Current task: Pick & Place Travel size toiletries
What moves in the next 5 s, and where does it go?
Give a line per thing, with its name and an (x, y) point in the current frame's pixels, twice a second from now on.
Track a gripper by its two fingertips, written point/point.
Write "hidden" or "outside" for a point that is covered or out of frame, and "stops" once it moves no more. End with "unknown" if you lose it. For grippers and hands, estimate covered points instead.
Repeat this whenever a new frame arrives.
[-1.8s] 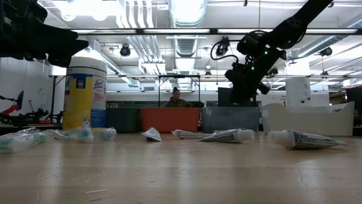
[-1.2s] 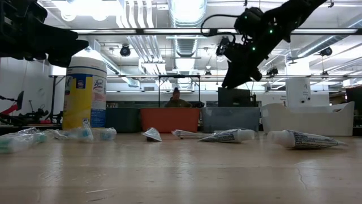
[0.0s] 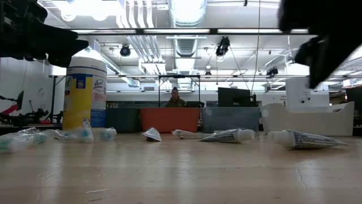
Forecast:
white toothpaste tube: hidden hidden hidden hidden hidden hidden hidden (293, 147) (252, 143) (210, 140) (194, 138)
robot's right gripper: (321, 80)/(311, 88) outside outside outside outside outside outside (275, 146)/(270, 147) (211, 130)/(214, 131) (176, 113)/(181, 115) (183, 95)/(185, 97)

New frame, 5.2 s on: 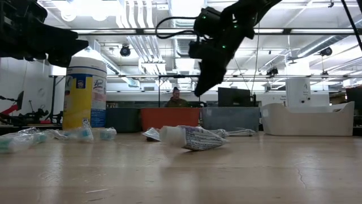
slim plastic-wrapped toiletry: (239, 133) (239, 133) (239, 133) (239, 133) (239, 133) (239, 133) (239, 133) (236, 122) (234, 101) (233, 87) (233, 83)
robot's right gripper: (196, 94)/(197, 96) (227, 109)/(226, 110) (237, 123)/(236, 123) (246, 132)/(243, 131) (247, 134)/(244, 133) (245, 138)/(244, 138) (244, 135)/(243, 135) (241, 124)/(240, 124) (238, 103)/(237, 103) (238, 88)/(238, 89) (239, 85)/(239, 85)

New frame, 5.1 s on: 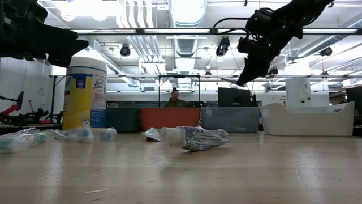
slim plastic-wrapped toiletry: (232, 82) (233, 91) (238, 108) (239, 116) (235, 128) stops
robot's right gripper: (238, 84)/(238, 85) (235, 93)/(237, 94) (237, 111)/(240, 112) (238, 113)/(241, 114) (238, 113)/(243, 114) (234, 107)/(238, 109) (226, 99)/(229, 100) (225, 99)/(229, 101) (222, 93)/(227, 96) (217, 107)/(223, 108) (214, 124)/(220, 124)

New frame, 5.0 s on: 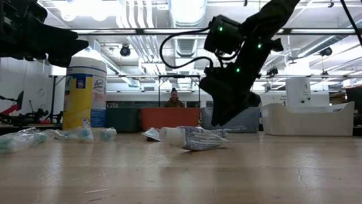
clear-wrapped toiletry packet: (213, 134) (213, 134) (214, 134) (215, 132) (211, 114) (206, 90) (208, 84) (216, 85) (229, 93) (236, 100) (240, 105)
robot's right gripper: (214, 124)/(220, 124) (211, 131)/(216, 131) (213, 137)/(218, 136) (214, 137)/(216, 137) (209, 110)/(211, 111) (203, 89)/(205, 89) (205, 82)/(206, 82) (214, 85)/(215, 85) (227, 95)/(228, 94) (235, 101)/(237, 101) (239, 107)/(240, 107)

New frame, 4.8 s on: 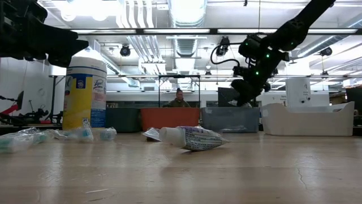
clear-wrapped toiletry packet: (240, 104) (240, 106) (241, 109) (240, 115) (239, 118) hidden hidden hidden hidden hidden hidden
robot's right gripper: (238, 105)/(240, 105) (239, 108)/(241, 108) (240, 108)/(241, 108) (234, 113)/(235, 113) (234, 114)/(237, 114) (228, 111)/(232, 111) (220, 109)/(224, 109) (217, 108)/(220, 108) (206, 95)/(208, 95) (190, 74)/(190, 74) (184, 70)/(183, 71)

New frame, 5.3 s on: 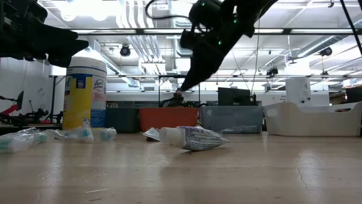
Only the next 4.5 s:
clear-wrapped toiletry packet: hidden hidden hidden hidden hidden (174, 133) (172, 122) (176, 96) (187, 92) (205, 100)
robot's right gripper: (182, 89)/(183, 90) (173, 107)/(174, 107) (166, 121)/(168, 120) (170, 136)/(172, 134) (170, 137)/(172, 136) (172, 137)/(172, 136) (173, 122)/(174, 122) (176, 97)/(177, 97) (187, 92)/(188, 92) (203, 99)/(204, 100)

